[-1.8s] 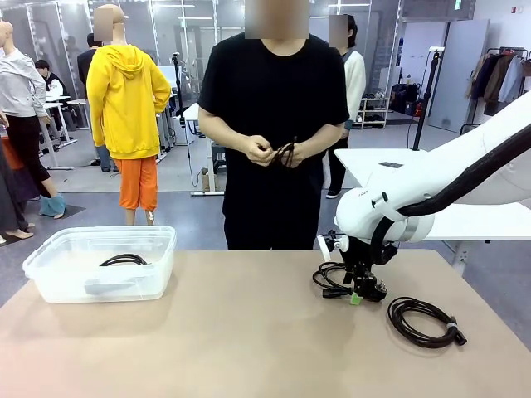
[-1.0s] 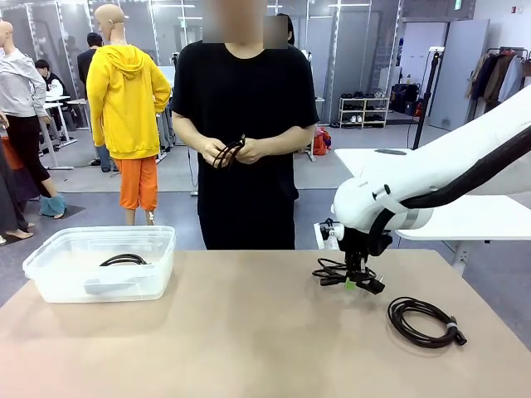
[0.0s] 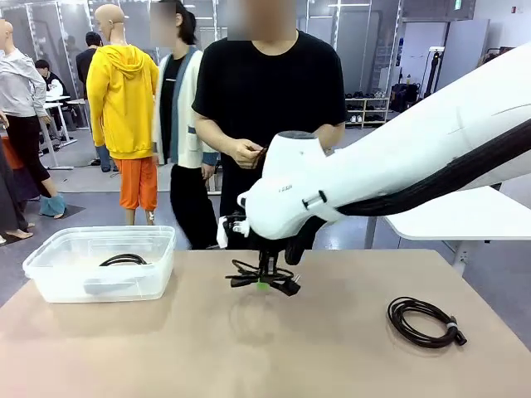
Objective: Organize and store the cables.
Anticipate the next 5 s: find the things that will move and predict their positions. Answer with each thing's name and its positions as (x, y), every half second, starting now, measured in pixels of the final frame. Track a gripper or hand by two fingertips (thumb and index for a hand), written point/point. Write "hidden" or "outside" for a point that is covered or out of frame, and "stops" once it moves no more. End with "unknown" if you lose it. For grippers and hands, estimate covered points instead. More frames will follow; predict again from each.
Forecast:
coiled black power cord: (263, 277) (258, 295) (256, 303) stops
hand on the right: (278, 143)/(275, 153) (279, 145)/(280, 155) (276, 147)/(279, 157) (272, 149)/(273, 159) (268, 151)/(267, 161) (266, 151)/(265, 159) (265, 148)/(267, 156) (267, 144)/(271, 154) (270, 146)/(272, 155) (273, 148)/(273, 155) (278, 145)/(277, 153)
robot's left gripper: outside outside outside outside (20, 261)/(34, 230) (123, 291)/(129, 252) (146, 306)/(152, 266) (148, 308)/(155, 267) (188, 309)/(195, 269) (254, 309)/(255, 271) (268, 329)/(267, 292)
robot's right gripper: (263, 283)/(262, 288) (256, 305)/(256, 318) (254, 301)/(254, 321) (266, 280)/(264, 307) (354, 258)/(358, 288) (458, 269)/(470, 303) (523, 285)/outside stops

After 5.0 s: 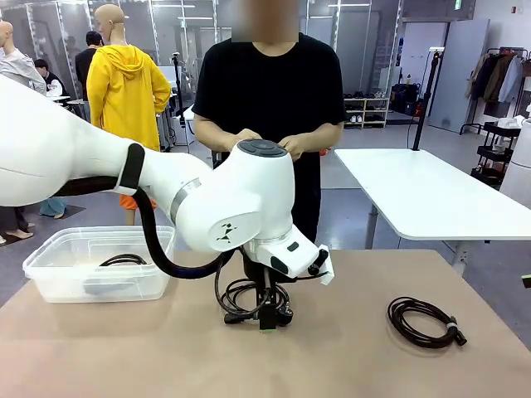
coiled black power cord: (256, 303) (256, 303) (256, 303) (256, 303) (256, 303) (256, 303) (257, 302) (246, 276) (206, 236) (142, 224) (139, 228)
coiled black USB cable: (267, 163) (270, 159) (271, 157) (269, 156) (268, 157) (268, 159) (269, 160) (270, 157) (271, 158) (287, 179) (302, 198)
hand on the left: (262, 140)/(264, 146) (266, 137)/(267, 142) (268, 135)/(270, 141) (266, 136)/(269, 144) (265, 141)/(268, 147) (266, 146)/(267, 151) (267, 148)/(269, 152) (268, 146)/(271, 154) (269, 149)/(272, 162) (277, 175)/(273, 184) (292, 190)/(286, 198)
hand on the right: (278, 145)/(277, 153) (277, 141)/(277, 149) (275, 139)/(274, 147) (272, 140)/(268, 148) (270, 143)/(268, 149) (271, 147)/(268, 152) (272, 148)/(270, 154) (275, 147)/(276, 153) (284, 152)/(281, 159) (298, 176)/(295, 184) (308, 196)/(315, 202)
robot's left gripper: (268, 329)/(267, 292) (270, 326)/(268, 291) (265, 325)/(262, 292) (266, 332)/(262, 303) (267, 331)/(263, 311) (257, 324)/(256, 314) (258, 322)/(257, 316) (251, 275)/(252, 269) (206, 243)/(207, 238) (134, 231)/(135, 226) (133, 235)/(134, 229)

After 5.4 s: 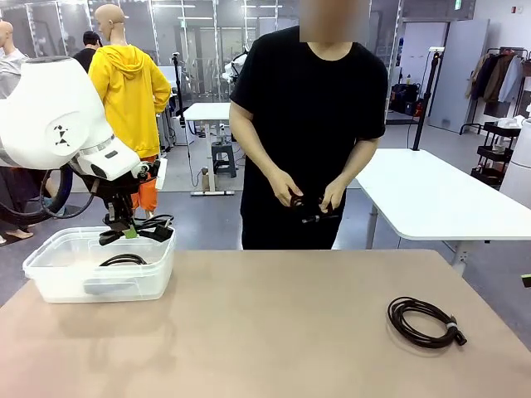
coiled black power cord: (137, 230) (127, 236) (118, 243) (110, 252) (109, 261) stops
coiled black USB cable: (314, 209) (313, 245) (313, 280) (312, 302) stops
hand on the left: (301, 195)/(290, 206) (269, 215)/(259, 223) (236, 234)/(228, 239) (216, 248)/(210, 254) (230, 250)/(223, 259) (226, 249)/(221, 259) (227, 246)/(222, 254) (230, 244)/(225, 248) (228, 242)/(223, 243) (204, 245)/(198, 248) (191, 247)/(186, 251)
hand on the right: (322, 207)/(331, 209) (323, 237)/(335, 243) (324, 267)/(340, 277) (322, 264)/(331, 273) (324, 228)/(328, 234) (323, 240)/(327, 244) (323, 245)/(328, 249) (325, 246)/(330, 250) (323, 246)/(329, 250) (291, 246)/(297, 250) (272, 247)/(278, 251)
robot's left gripper: (131, 234)/(132, 229) (104, 235)/(105, 230) (105, 249)/(106, 243) (104, 259)/(109, 240) (99, 255)/(105, 233) (96, 258)/(101, 235) (98, 257)/(103, 234) (98, 257)/(103, 234) (78, 236)/(81, 215) (49, 255)/(53, 230) (47, 269)/(53, 242)

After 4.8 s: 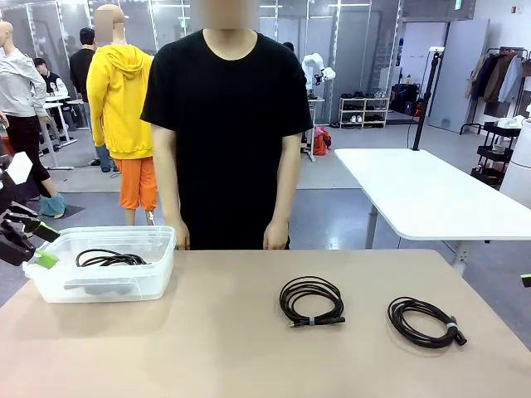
hand on the left: (187, 247)/(182, 250) (197, 247)/(192, 251) (202, 247)/(197, 251) (207, 247)/(203, 251) (210, 246)/(206, 251) stops
hand on the right: (265, 247)/(271, 251) (282, 246)/(288, 251) (288, 246)/(293, 251) (293, 246)/(298, 251) stops
robot's left gripper: (52, 263)/(56, 238) (13, 293)/(32, 257) outside stops
robot's right gripper: (525, 285)/outside (525, 285)/outside (525, 285)/outside (525, 285)/outside (524, 286)/outside (440, 267)/(459, 301) (348, 278)/(360, 302) (316, 297)/(322, 320) (312, 313)/(317, 337) (314, 328)/(315, 336) (313, 326)/(313, 332)

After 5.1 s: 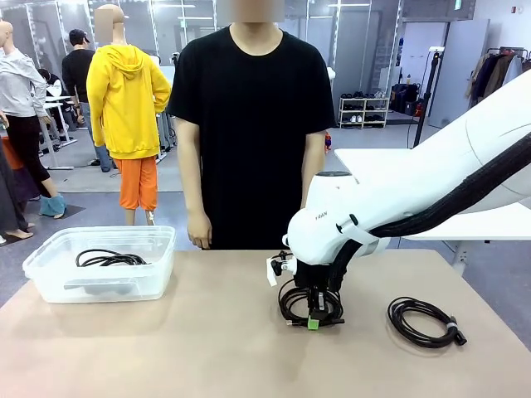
coiled black USB cable: (311, 303) (293, 286) (274, 293) (255, 306) (247, 312) stops
robot's left gripper: outside outside outside outside outside outside outside outside outside outside (77, 283)/(101, 244)
robot's right gripper: (312, 326)/(312, 330) (298, 310)/(299, 313) (255, 310)/(255, 313) (242, 330)/(241, 334) (247, 319)/(242, 346) (252, 300)/(246, 329) (313, 267)/(313, 293) (434, 259)/(451, 285) (507, 281)/(528, 314) (501, 287)/(520, 322) (504, 284)/(523, 320)

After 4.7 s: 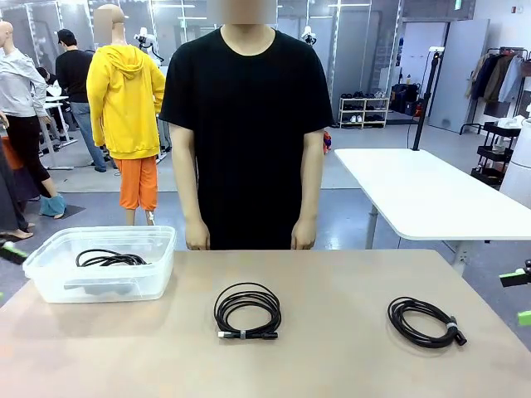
coiled black USB cable: (247, 312) (247, 312) (247, 312) (247, 312) (247, 312) (247, 312) (247, 312) (247, 315) (246, 319) (245, 324) (243, 299)
robot's left gripper: (1, 300)/(28, 261) (128, 286)/(150, 244) (190, 310)/(202, 269) (211, 321)/(220, 282) (218, 335)/(226, 296) (233, 356)/(236, 320) (252, 360)/(252, 328) (246, 360)/(246, 336) (247, 355)/(248, 342) (247, 351)/(247, 347) (246, 331)/(246, 326)

